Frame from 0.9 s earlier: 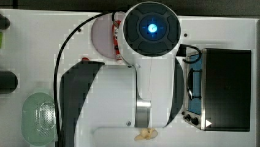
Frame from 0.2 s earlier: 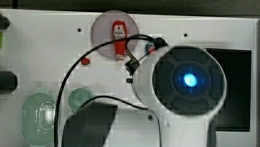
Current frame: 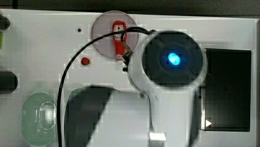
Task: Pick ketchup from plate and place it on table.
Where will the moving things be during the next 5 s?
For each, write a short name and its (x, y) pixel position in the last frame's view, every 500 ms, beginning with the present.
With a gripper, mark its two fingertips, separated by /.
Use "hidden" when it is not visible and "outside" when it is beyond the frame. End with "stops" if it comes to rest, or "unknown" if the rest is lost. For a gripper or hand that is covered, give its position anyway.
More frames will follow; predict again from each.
red ketchup bottle: (119, 40) (119, 40) (119, 40) (119, 40) (120, 40) (120, 37) (121, 35) hidden hidden hidden hidden
gripper: (150, 87)/(132, 65) (136, 71)/(119, 56) (132, 62)/(114, 54) (131, 52)/(113, 49) (131, 48)/(115, 46) (130, 42)/(115, 41) (129, 40)/(118, 39) (128, 37)/(117, 36) (130, 39)/(116, 36) (146, 42)/(129, 38) (153, 68)/(138, 64)

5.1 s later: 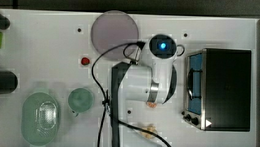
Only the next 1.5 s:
gripper: (151, 75)/(138, 71) (147, 93)/(133, 89) (149, 86)/(133, 81) (152, 75)/(133, 62)

